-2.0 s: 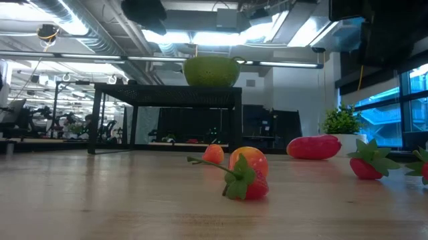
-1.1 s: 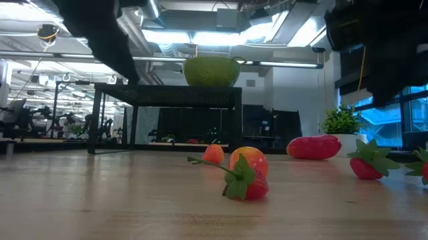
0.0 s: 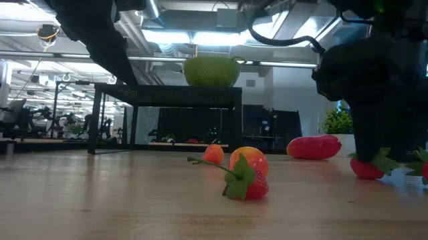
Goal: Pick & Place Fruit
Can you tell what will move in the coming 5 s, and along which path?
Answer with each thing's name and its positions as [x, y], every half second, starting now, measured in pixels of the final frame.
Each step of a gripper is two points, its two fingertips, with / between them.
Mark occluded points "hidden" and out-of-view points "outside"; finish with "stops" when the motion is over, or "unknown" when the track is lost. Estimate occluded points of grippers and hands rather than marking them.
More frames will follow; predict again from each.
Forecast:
red strawberry with leaves: [369, 165] [370, 165] [382, 166] [389, 167] [392, 167] [391, 166] [391, 165] [391, 165] [395, 164] [393, 152] [354, 131]
robot's left gripper: [136, 85]/[131, 74] [136, 85]/[131, 74] [136, 85]/[131, 74] [136, 85]/[131, 74] [136, 85]/[131, 74] [137, 86]/[133, 74] [138, 87]/[136, 76] [138, 87]/[136, 76] [137, 87]/[134, 75] [131, 91]/[125, 81] [129, 92]/[123, 83]
robot's right gripper: [365, 160]/[385, 169] [350, 160]/[367, 168] [357, 171]/[372, 176] [377, 174]/[389, 179] [384, 173]/[391, 180] [387, 175]/[381, 178] [384, 177]/[380, 177] [387, 177]/[384, 178] [393, 177]/[389, 178] [392, 156]/[388, 161] [352, 133]/[349, 144]

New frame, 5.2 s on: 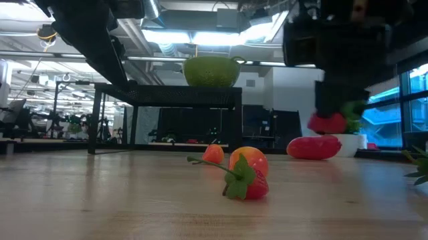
red strawberry with leaves: [332, 121] [273, 70] [223, 27] [206, 15] [184, 20] [142, 91] [108, 149] [104, 149] stops
robot's left gripper: [129, 92]/[123, 83] [129, 92]/[123, 82] [129, 92]/[123, 82] [129, 92]/[123, 82] [129, 92]/[124, 82] [128, 92]/[124, 82] [128, 93]/[123, 86] [109, 109]/[115, 110] [113, 115]/[82, 117] [120, 127]/[80, 131] [118, 153]/[79, 158]
robot's right gripper: [324, 118]/[323, 131] [253, 63]/[253, 82] [210, 10]/[210, 31] outside/[194, 16] outside/[188, 11] [196, 23]/[199, 27] [216, 38]/[217, 38] [260, 65]/[260, 66] [292, 79]/[291, 79] [291, 75]/[291, 76] [291, 74]/[291, 76]

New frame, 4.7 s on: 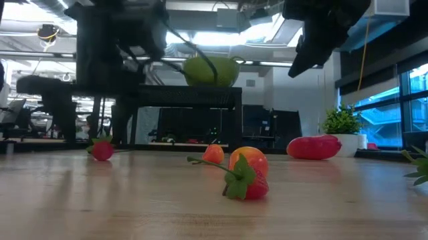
red strawberry with leaves: [102, 149] [102, 149] [102, 149] [103, 149] [103, 149] [103, 149] [104, 148] [106, 146] [112, 141] [134, 124] [156, 107]
robot's left gripper: [116, 144]/[74, 149] [128, 154]/[89, 159] [123, 161]/[84, 163] [119, 162]/[85, 164] [112, 163]/[84, 165] [107, 163]/[83, 164] [103, 163]/[84, 164] [104, 161]/[87, 162] [112, 156]/[96, 157] [121, 157]/[104, 158] [154, 150]/[138, 150]

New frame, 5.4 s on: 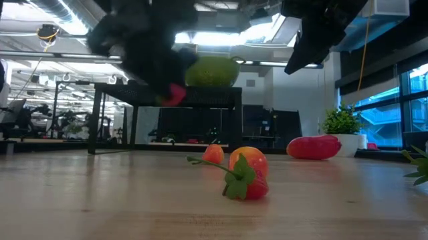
red strawberry with leaves: [172, 95] [202, 39] [213, 29] [204, 47] hidden hidden hidden hidden hidden hidden hidden
robot's left gripper: [183, 105]/[170, 105] [213, 40]/[208, 39] [220, 30]/[220, 30] [206, 52]/[212, 50] [205, 58]/[211, 56] [204, 60]/[210, 58] [204, 59]/[210, 57] [194, 32]/[199, 28] [165, 36]/[166, 32] [132, 67]/[130, 63] [110, 85]/[108, 82]
robot's right gripper: [288, 72]/[288, 73] [287, 72]/[287, 72] [287, 72]/[287, 72] [283, 68]/[283, 68] [283, 67]/[282, 68] [283, 67]/[282, 68] [282, 67]/[282, 67] [259, 37]/[258, 40] [250, 38]/[249, 43] [284, 18]/[271, 33] [356, 57]/[339, 82]

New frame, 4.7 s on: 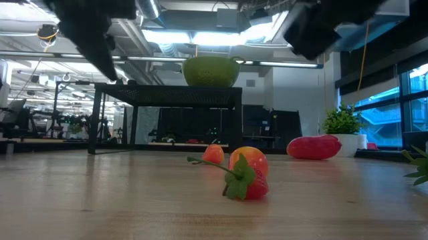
red strawberry with leaves: [427, 168] [427, 168] [427, 168] [427, 168] [427, 168] [427, 168] [427, 168] [427, 168] [427, 168] [427, 167] [417, 161]
robot's left gripper: [116, 79]/[114, 75] [111, 85]/[109, 82] [114, 84]/[113, 82] [116, 84]/[114, 82] stops
robot's right gripper: [316, 27]/[294, 48] [374, 62]/[363, 87] outside outside [427, 71]/outside outside outside outside outside outside outside

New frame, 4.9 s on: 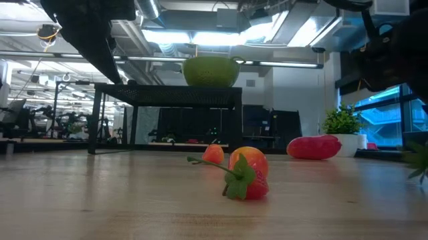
red strawberry with leaves: [427, 163] [379, 153] [304, 120] [242, 90] [209, 64] [203, 35] [217, 10] [224, 27] [231, 44] hidden hidden
robot's right gripper: outside [375, 157]/[381, 165] [293, 122]/[300, 135] [235, 85]/[241, 101] [199, 61]/[204, 75] [194, 30]/[198, 43] [210, 1]/[213, 12] [218, 24]/[224, 29] [226, 48]/[232, 51] [227, 54]/[232, 58] [224, 57]/[230, 62]

